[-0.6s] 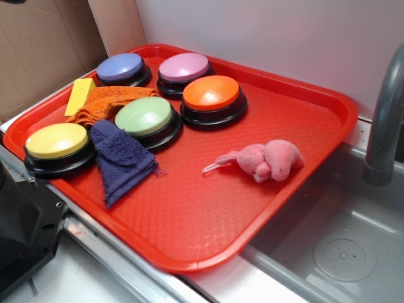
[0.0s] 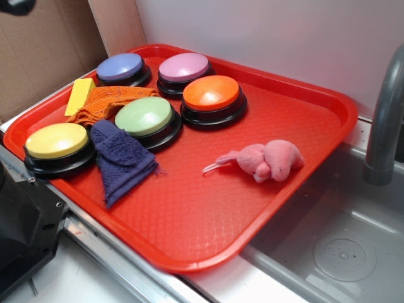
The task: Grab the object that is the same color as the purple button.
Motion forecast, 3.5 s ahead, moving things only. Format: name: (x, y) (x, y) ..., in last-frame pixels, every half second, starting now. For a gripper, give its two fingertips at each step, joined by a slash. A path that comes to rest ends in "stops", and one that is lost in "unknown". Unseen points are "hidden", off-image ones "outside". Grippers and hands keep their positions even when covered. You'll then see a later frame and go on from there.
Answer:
dark purple cloth: (122, 161) (122, 161) (122, 161) (123, 160) (124, 159) (125, 158) (127, 137) (128, 85)
robot's right gripper: outside/(31, 13) (60, 77)/(111, 75) (96, 141)/(148, 127) (108, 186)/(157, 165) (117, 188)/(160, 173) (127, 179)/(153, 175) (133, 151)/(150, 150) (128, 92)/(141, 94)

